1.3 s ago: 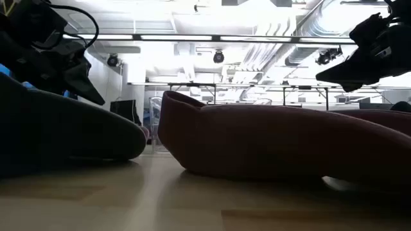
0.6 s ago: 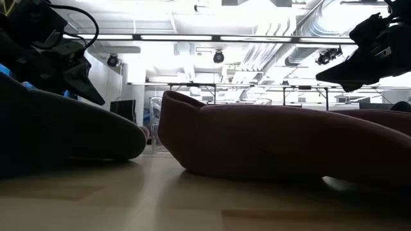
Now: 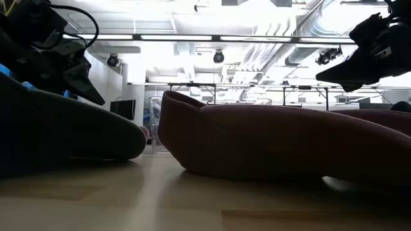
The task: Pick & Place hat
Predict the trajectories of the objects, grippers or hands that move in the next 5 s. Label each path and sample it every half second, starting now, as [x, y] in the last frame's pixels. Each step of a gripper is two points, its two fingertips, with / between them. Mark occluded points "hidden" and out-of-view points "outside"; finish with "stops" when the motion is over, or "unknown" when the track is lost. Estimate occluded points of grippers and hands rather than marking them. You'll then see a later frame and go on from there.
robot's left gripper: [97, 117]/[103, 101] [97, 116]/[104, 100] [105, 102]/[109, 84] [103, 63]/[107, 45] [64, 74]/[83, 64] [53, 88]/[60, 80] [49, 99]/[54, 98] [45, 112]/[48, 115] [60, 111]/[61, 117] [66, 120]/[55, 127] [81, 126]/[66, 132]

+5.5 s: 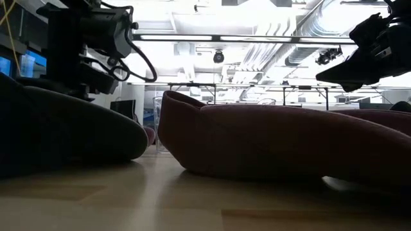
pink baseball cap: [98, 128] [94, 127] [91, 125] [94, 108] [110, 72] [137, 34] [144, 26] [148, 24] [152, 22] [162, 28] [178, 42]
robot's left gripper: [73, 133]/[57, 139] [76, 135]/[68, 139] [66, 134]/[66, 134] [74, 106]/[74, 106] [108, 65]/[108, 65] [139, 22]/[139, 22] [144, 18]/[144, 18] [145, 13]/[145, 13] [152, 8]/[152, 8] [161, 24]/[161, 24] [176, 44]/[176, 44]

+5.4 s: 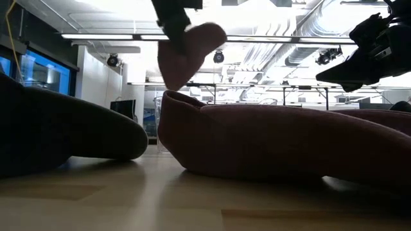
pink baseball cap: [187, 53] [195, 67] [197, 79] [198, 95] [198, 103] [198, 112] [198, 112] hidden hidden hidden hidden
robot's left gripper: [186, 55]/[186, 55] [192, 66]/[192, 66] [192, 79]/[193, 79] [194, 92]/[194, 92] [189, 103]/[189, 103] [189, 106]/[189, 106] [192, 106]/[192, 108] [194, 99]/[197, 106] [205, 88]/[208, 93] [214, 52]/[223, 46] [198, 24]/[208, 12]

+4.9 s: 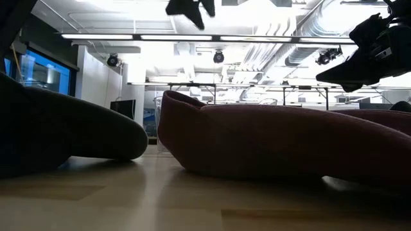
robot's left gripper: [203, 29]/[213, 18] outside outside outside [130, 38]/[97, 15] [150, 36]/[91, 9] [145, 43]/[80, 26] [159, 65]/[107, 73] [192, 92]/[154, 111] [201, 115]/[165, 127] [214, 123]/[177, 137]

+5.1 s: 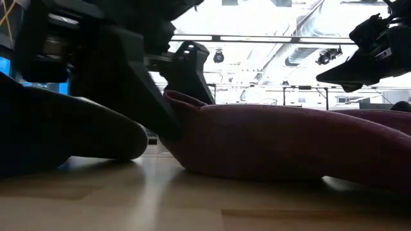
pink baseball cap: [283, 141] [283, 141] [283, 141] [283, 141] [284, 142] [287, 137] [281, 111] [259, 78] [237, 52] [221, 32] [211, 16]
robot's left gripper: [216, 123]/[180, 136] [222, 120]/[184, 127] [231, 144]/[197, 162] [231, 145]/[207, 156] [215, 158]/[203, 162] [205, 162]/[205, 162] [222, 108]/[222, 108] [208, 65]/[208, 65] [198, 28]/[198, 28] outside outside

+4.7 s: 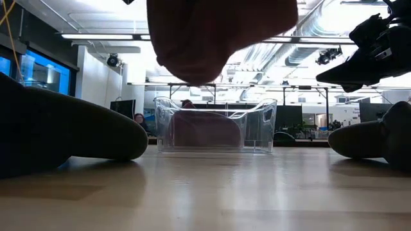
pink baseball cap: [214, 22] [209, 11] [207, 5] [209, 2] [223, 0] [227, 0] [230, 0] [226, 0] [208, 9] [200, 43] [203, 73]
robot's left gripper: outside outside outside outside outside outside outside outside [194, 1]/[194, 1] [194, 34]/[194, 34] [199, 60]/[199, 60]

